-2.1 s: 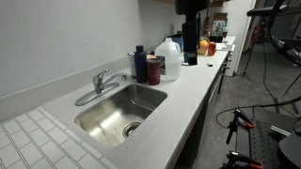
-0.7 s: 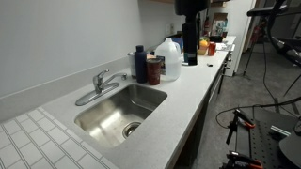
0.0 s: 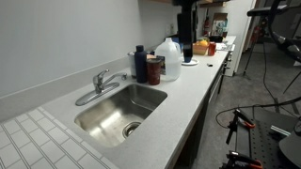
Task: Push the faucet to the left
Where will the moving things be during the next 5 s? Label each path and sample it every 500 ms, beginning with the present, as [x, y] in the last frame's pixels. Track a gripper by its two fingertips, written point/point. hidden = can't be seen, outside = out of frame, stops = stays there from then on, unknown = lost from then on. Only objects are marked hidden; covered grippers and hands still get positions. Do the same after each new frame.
gripper: [192, 43]/[188, 56] [182, 9]/[174, 14] [179, 15]/[171, 20] [162, 38]/[150, 44] [150, 51]/[137, 56] [149, 50]/[135, 55] [151, 57]/[139, 63] [147, 64]/[135, 70] [137, 66]/[125, 72] [131, 69]/[119, 76] [127, 70]/[115, 77]

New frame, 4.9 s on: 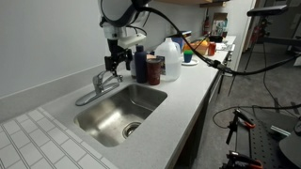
chrome faucet spout: [112, 79] [102, 83] [92, 86] [88, 86] stops
gripper: [128, 70]/[116, 77] [121, 72]/[108, 80] [113, 74]/[99, 82] [101, 73]/[84, 80] [92, 72]/[72, 78] [96, 65]/[78, 72] [102, 69]/[85, 76] [104, 73]/[88, 80] [104, 70]/[88, 77] [105, 55]/[88, 60] [117, 48]/[100, 53]

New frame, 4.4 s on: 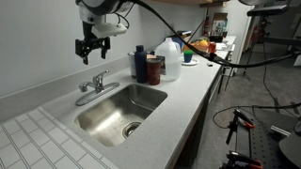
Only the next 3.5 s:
gripper: [103, 58]/[87, 63] [114, 49]/[98, 53] [131, 47]/[115, 52] [149, 47]/[134, 53] [154, 48]/[138, 55] stops

